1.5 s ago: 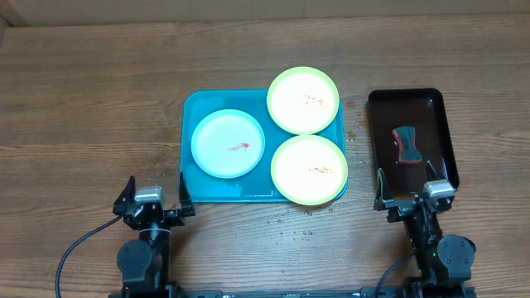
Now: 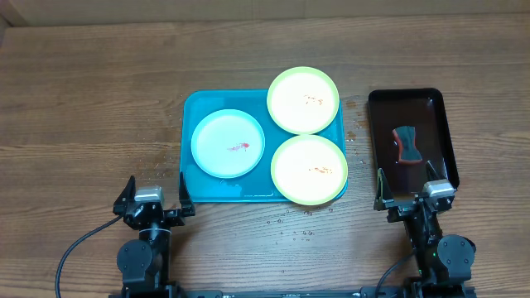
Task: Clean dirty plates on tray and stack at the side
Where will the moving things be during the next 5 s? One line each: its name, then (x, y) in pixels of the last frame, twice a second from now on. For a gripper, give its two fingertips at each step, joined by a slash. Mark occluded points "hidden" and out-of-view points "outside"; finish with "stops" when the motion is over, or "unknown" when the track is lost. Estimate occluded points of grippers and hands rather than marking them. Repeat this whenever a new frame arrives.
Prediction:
robot's left gripper: (135, 178)/(180, 174) (135, 178)/(180, 174) (148, 178)/(193, 180) (142, 156)/(190, 161) (154, 113)/(197, 114) (166, 108)/(204, 104) (182, 125)/(207, 118) (185, 140)/(203, 138) (193, 146)/(205, 145) (200, 143)/(200, 143) (200, 141)/(201, 141)
robot's right gripper: (380, 169)/(425, 163) (380, 169)/(425, 163) (378, 170)/(422, 163) (384, 146)/(430, 139) (387, 110)/(435, 108) (370, 105)/(413, 107) (370, 102)/(411, 110) (371, 96)/(413, 104) (372, 99)/(413, 106) (388, 106)/(419, 116) (408, 132)/(429, 138)

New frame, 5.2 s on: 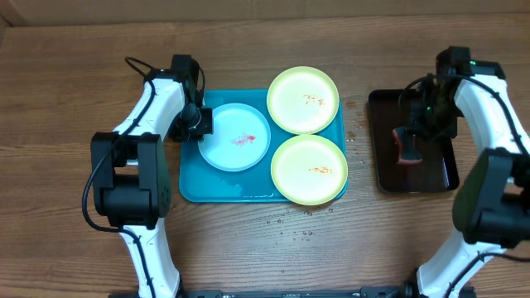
red and dark green sponge: (407, 145) (408, 147) (387, 145) (335, 136) (283, 126) (254, 125) (243, 133) (242, 135) (249, 133) (247, 137) (243, 142)
robot's right gripper: (405, 136)/(422, 139) (405, 146)/(413, 147) (409, 147)/(409, 147) (347, 92)/(347, 92) (255, 112)/(255, 112) (256, 124)/(256, 124) (246, 126)/(247, 126) (235, 134)/(235, 134) (260, 128)/(260, 128) (240, 137)/(240, 137) (242, 145)/(242, 145)

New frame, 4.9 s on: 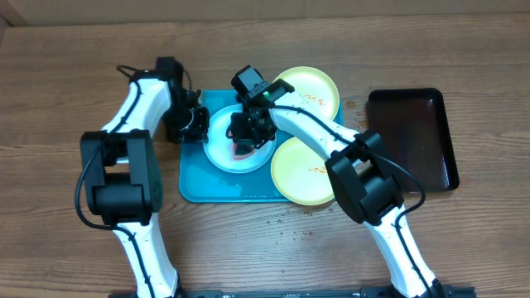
light blue plate: (239, 138) (237, 137) (236, 136) (236, 134) (237, 131) (232, 128) (226, 126) (220, 123) (215, 115) (210, 108) (212, 99)
red and dark green sponge: (243, 143) (246, 138) (249, 132) (243, 134) (254, 135) (269, 110) (285, 79) (302, 54) (318, 56) (335, 58) (338, 60)
robot's left gripper: (207, 140)/(207, 140) (203, 140)/(203, 140) (202, 140)/(203, 140) (202, 140)/(202, 140) (203, 139)/(204, 139) (203, 139)/(203, 139) (202, 140)/(202, 140) (182, 122)/(182, 122) (183, 122)/(183, 122) (193, 109)/(193, 109) (197, 93)/(197, 93)
robot's right gripper: (241, 143)/(241, 143) (259, 137)/(259, 137) (246, 127)/(246, 127) (229, 150)/(229, 150) (256, 135)/(256, 135) (234, 117)/(234, 117) (236, 101)/(236, 101) (312, 54)/(312, 54) (335, 56)/(335, 56) (336, 57)/(336, 57) (338, 60)/(338, 60)

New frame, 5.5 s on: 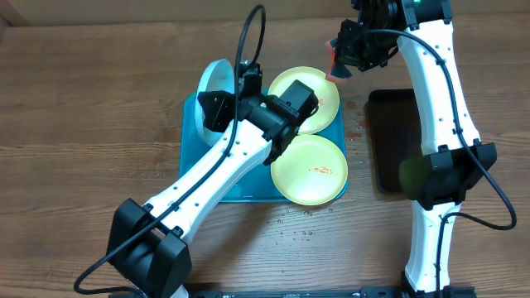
light blue plate: (216, 102) (209, 110) (201, 118) (160, 120) (135, 130) (134, 140) (135, 144) stops
yellow plate: (303, 100) (303, 100) (303, 100) (303, 100) (303, 100) (303, 100) (303, 100) (303, 100) (303, 100) (297, 101) (293, 102)
robot's left gripper: (199, 96)/(199, 96) (184, 120)/(184, 120) (164, 120)/(165, 120) (118, 127)/(118, 126) (96, 146)/(96, 146) (100, 162)/(103, 160) (99, 153)/(112, 144) (209, 87)/(224, 84) (269, 101)/(282, 99) (266, 105)/(277, 103) (249, 97)/(263, 96)

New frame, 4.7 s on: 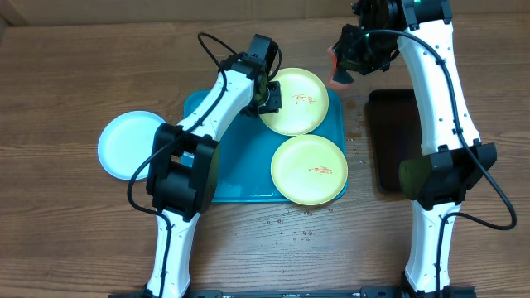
yellow plate: (293, 102) (292, 102) (292, 102) (294, 102) (287, 106) (266, 118) (249, 127) (248, 128) (246, 129) stops
red and dark green sponge: (340, 68) (340, 68) (340, 69) (341, 69) (331, 76) (305, 89) (283, 101) (278, 110) (273, 119) (256, 131) (243, 140)
robot's left gripper: (261, 108)/(273, 106) (244, 101)/(260, 101) (251, 112)/(260, 110) (258, 114)/(263, 113) (251, 109)/(251, 109) (222, 120)/(222, 120) (215, 127)/(215, 127) stops
robot's right gripper: (340, 66)/(340, 66) (341, 67)/(341, 67) (340, 67)/(341, 67) (341, 67)/(341, 67) (341, 67)/(341, 67) (314, 68)/(314, 68) (278, 104)/(278, 104) (272, 118)/(272, 118) (271, 119)/(271, 119) (256, 125)/(256, 125) (239, 141)/(239, 141)

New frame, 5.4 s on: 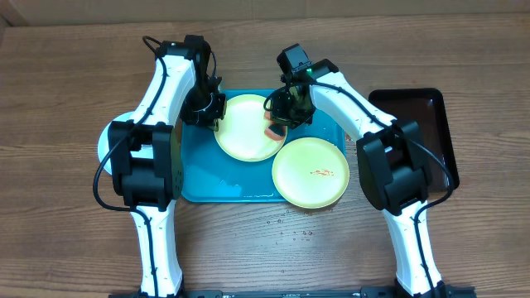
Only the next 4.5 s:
yellow plate: (250, 127) (249, 130) (248, 131) (248, 128) (248, 129) (239, 120) (224, 107) (219, 101) (221, 83) (216, 83)
red and dark green sponge: (276, 125) (254, 132) (243, 137) (262, 125) (253, 130) (269, 102) (305, 55) (319, 56) stops
robot's left gripper: (216, 129)/(216, 129) (214, 129)/(215, 129) (215, 129)/(215, 129) (215, 129)/(215, 129) (215, 129)/(215, 129) (213, 127)/(213, 127) (184, 98)/(184, 98) (190, 93)/(191, 93) (202, 75)/(202, 75) (204, 76)/(204, 76)
robot's right gripper: (279, 122)/(279, 122) (257, 120)/(257, 120) (243, 137)/(243, 137) (273, 120)/(273, 120) (242, 129)/(242, 129) (258, 102)/(258, 102) (310, 55)/(310, 55) (318, 55)/(318, 55) (322, 57)/(322, 57) (322, 58)/(322, 58)

